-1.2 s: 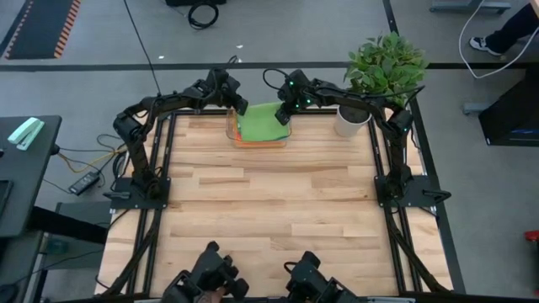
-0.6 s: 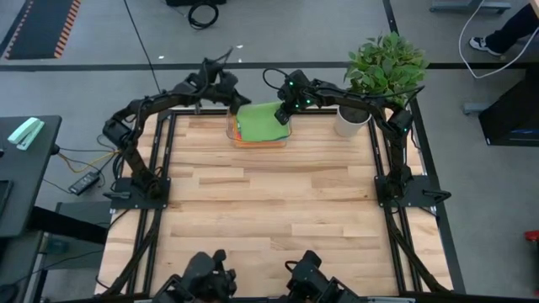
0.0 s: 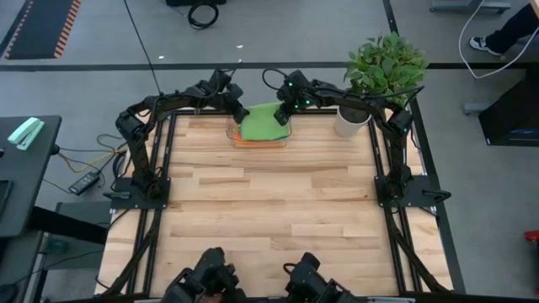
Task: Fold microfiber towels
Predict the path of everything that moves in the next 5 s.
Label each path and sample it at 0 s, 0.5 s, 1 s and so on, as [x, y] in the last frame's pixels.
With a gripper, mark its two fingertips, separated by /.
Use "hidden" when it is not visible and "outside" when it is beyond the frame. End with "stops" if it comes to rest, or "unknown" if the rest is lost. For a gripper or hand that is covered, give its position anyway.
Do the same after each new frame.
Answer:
robot's left gripper: [248, 113]/[248, 113] [249, 104]/[249, 105] [254, 129]/[254, 129] [248, 130]/[248, 130] [242, 112]/[242, 112] [242, 119]/[242, 120] [258, 153]/[258, 153] [232, 157]/[232, 158] [214, 163]/[214, 163] [213, 168]/[213, 168] [210, 171]/[210, 171]
robot's right gripper: [278, 113]/[278, 113] [279, 111]/[279, 111] [279, 107]/[279, 107] [279, 108]/[280, 107] [273, 104]/[273, 104] [289, 127]/[289, 127] [314, 164]/[314, 164] [315, 163]/[315, 163] [326, 163]/[326, 163] [333, 163]/[333, 163] [336, 166]/[336, 166]

